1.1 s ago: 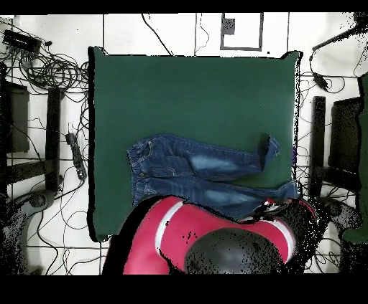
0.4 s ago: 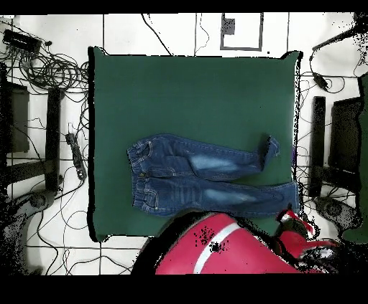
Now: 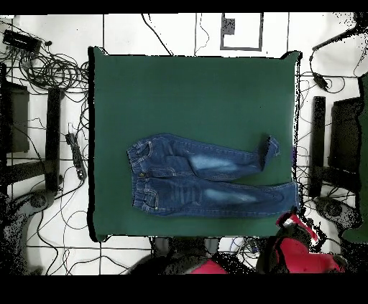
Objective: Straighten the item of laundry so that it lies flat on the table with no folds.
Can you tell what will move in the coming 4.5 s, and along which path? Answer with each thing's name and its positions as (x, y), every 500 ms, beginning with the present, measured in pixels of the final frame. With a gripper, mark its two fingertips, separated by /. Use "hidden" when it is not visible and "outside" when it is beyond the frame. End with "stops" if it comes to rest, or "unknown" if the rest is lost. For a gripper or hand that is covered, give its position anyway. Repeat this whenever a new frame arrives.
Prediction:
gripper: (297, 209)/(307, 218) (283, 207)/(292, 217) (269, 199)/(277, 209) (257, 193)/(264, 203) (239, 189)/(246, 199) (222, 188)/(228, 199) (213, 188)/(219, 200) (225, 177)/(229, 189) (234, 169)/(239, 182) (221, 161)/(226, 174)

